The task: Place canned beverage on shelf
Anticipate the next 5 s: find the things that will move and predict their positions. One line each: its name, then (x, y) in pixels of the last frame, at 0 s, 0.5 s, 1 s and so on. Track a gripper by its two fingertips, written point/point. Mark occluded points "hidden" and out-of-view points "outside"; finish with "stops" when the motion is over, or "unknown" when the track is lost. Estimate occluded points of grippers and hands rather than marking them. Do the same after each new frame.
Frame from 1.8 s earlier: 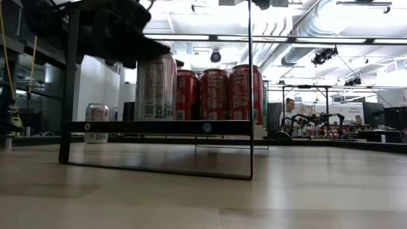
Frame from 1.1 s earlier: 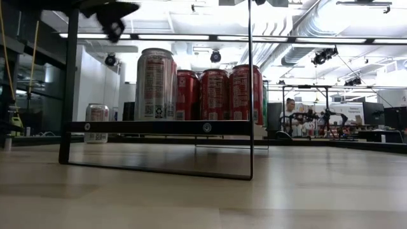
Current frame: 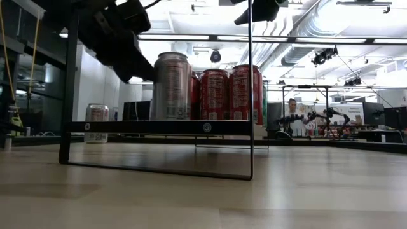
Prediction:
silver Diet Coke can: (171, 90) (175, 91) (178, 91) (182, 92) stops
silver Diet Coke can: hidden hidden hidden hidden hidden hidden hidden (326, 3) (284, 2) (215, 0) (203, 0)
robot's left gripper: (155, 78)/(155, 78) (166, 74)/(166, 74) (168, 73)/(168, 73) (149, 8)/(149, 8) outside outside outside (145, 0)/outside outside outside outside
robot's right gripper: (232, 4)/(235, 23) (232, 3)/(235, 24) (238, 0)/(240, 24) outside outside outside outside outside outside outside outside

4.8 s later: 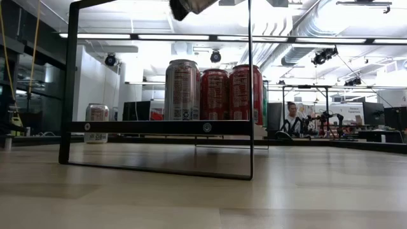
silver Diet Coke can: (202, 0) (204, 0) (174, 4) hidden hidden (200, 0) (234, 9) (226, 52) (222, 81) (223, 88) (224, 89)
robot's left gripper: outside outside (177, 7)/outside outside outside outside (165, 15)/outside (128, 4)/outside stops
robot's right gripper: outside outside outside outside outside outside outside (204, 35)/(226, 51) (204, 68)/(228, 75) (198, 74)/(228, 79) (201, 18)/(227, 38)

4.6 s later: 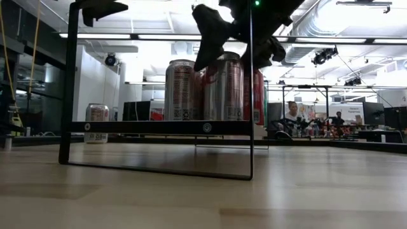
silver Diet Coke can: (97, 123) (97, 123) (97, 123) (97, 123) (97, 123) (97, 123) (97, 123) (97, 123) (99, 123) (106, 120) (117, 111)
robot's left gripper: (129, 6)/outside (128, 7)/outside (128, 8)/outside (126, 11)/outside (126, 12)/outside (120, 17)/(129, 0) (82, 81)/(101, 84) (83, 87)/(103, 89) (88, 104)/(108, 105) (91, 116)/(111, 118) (105, 108)/(118, 109)
robot's right gripper: (198, 71)/(229, 77) (211, 4)/(233, 31) (252, 91)/(253, 93) (232, 85)/(232, 85) (223, 84)/(223, 84) (235, 20)/(235, 20) (230, 28)/(230, 28) (234, 33)/(234, 33) (239, 41)/(239, 41) (242, 40)/(242, 40) (245, 35)/(245, 35)

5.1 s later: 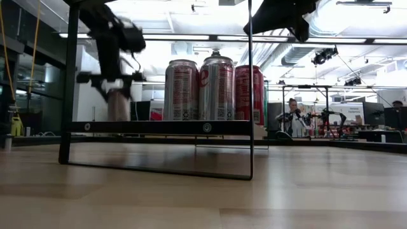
silver Diet Coke can: (119, 109) (137, 40) hidden hidden hidden (202, 1) (208, 1) (209, 1) (241, 1) hidden hidden
robot's left gripper: (108, 103)/(121, 103) (126, 42)/(137, 35) outside outside outside (184, 9)/outside (191, 6)/outside (192, 6)/outside (181, 9)/outside (171, 5)/outside outside
robot's right gripper: (245, 34)/(245, 34) outside outside outside outside outside outside (202, 1)/outside outside outside/(283, 9) outside

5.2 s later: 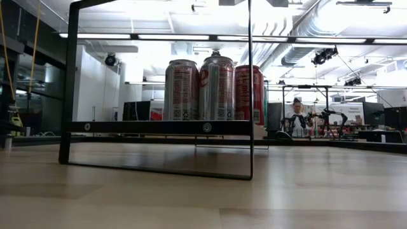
silver Diet Coke can: hidden hidden hidden hidden (205, 2) (210, 1) (215, 0) (283, 8) (271, 45) (261, 77) (254, 84)
robot's left gripper: outside outside outside outside outside outside outside (172, 6)/outside (170, 14)/outside stops
robot's right gripper: outside outside outside outside outside outside outside outside/(281, 11) (265, 41)/(275, 57) (248, 74)/(260, 83) (240, 83)/(254, 89)

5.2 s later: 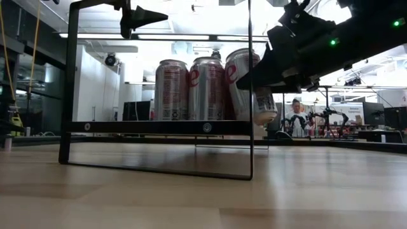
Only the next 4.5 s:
silver Diet Coke can: (251, 87) (249, 88) (254, 89) (253, 89) (253, 89) (252, 89) (248, 90) (244, 91) stops
robot's left gripper: (169, 16)/outside (169, 17)/outside (168, 17)/outside (168, 17)/outside (168, 18)/outside (167, 21)/outside (154, 43)/(160, 20) (121, 97)/(132, 89) (136, 105)/(146, 100) (143, 104)/(148, 101)
robot's right gripper: (239, 85)/(252, 91) (234, 86)/(250, 93) (230, 76)/(247, 84) (228, 45)/(245, 56) outside/(284, 13) (304, 81)/(304, 82) (270, 85)/(270, 85) (256, 82)/(256, 82) (254, 82)/(254, 82) (257, 69)/(257, 69)

